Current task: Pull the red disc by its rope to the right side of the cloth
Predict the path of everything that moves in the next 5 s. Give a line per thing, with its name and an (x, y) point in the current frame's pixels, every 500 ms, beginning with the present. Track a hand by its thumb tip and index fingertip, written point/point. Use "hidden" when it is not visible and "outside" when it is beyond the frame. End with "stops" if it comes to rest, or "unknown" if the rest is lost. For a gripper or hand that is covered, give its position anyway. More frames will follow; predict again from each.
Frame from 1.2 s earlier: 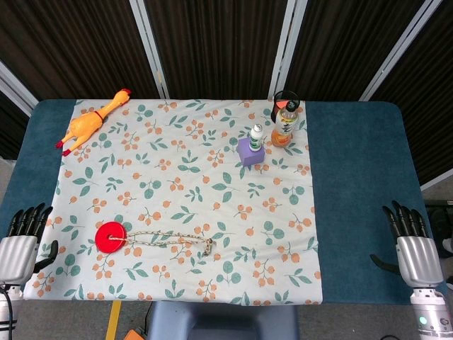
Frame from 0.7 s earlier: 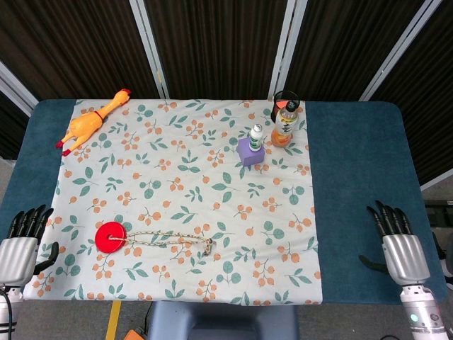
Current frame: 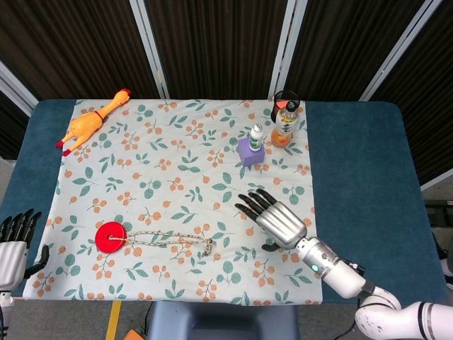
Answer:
red disc: (110, 237) (110, 237) (110, 237) (110, 237) (112, 237) (117, 237) (150, 238) (235, 228) (282, 221) (292, 220) (292, 220)
beige braided rope: (166, 239) (166, 239) (166, 239) (167, 240) (168, 242) (173, 242) (206, 232) (293, 213) (324, 206) (305, 208) (312, 222)
left robot hand: (45, 246)/(40, 212) (39, 249)/(33, 215) (35, 251)/(28, 217) (32, 252)/(24, 219) (30, 252)/(23, 220) (30, 253)/(22, 220) (36, 252)/(29, 219) (47, 249)/(43, 217) (54, 247)/(51, 215) stops
right robot hand: (263, 247)/(236, 205) (237, 258)/(203, 223) (230, 262)/(197, 229) (228, 264)/(196, 229) (228, 264)/(199, 225) (226, 254)/(201, 220) (256, 235)/(237, 197) (342, 205)/(338, 167) (353, 194)/(354, 156) (303, 195)/(299, 158) (306, 223)/(303, 176)

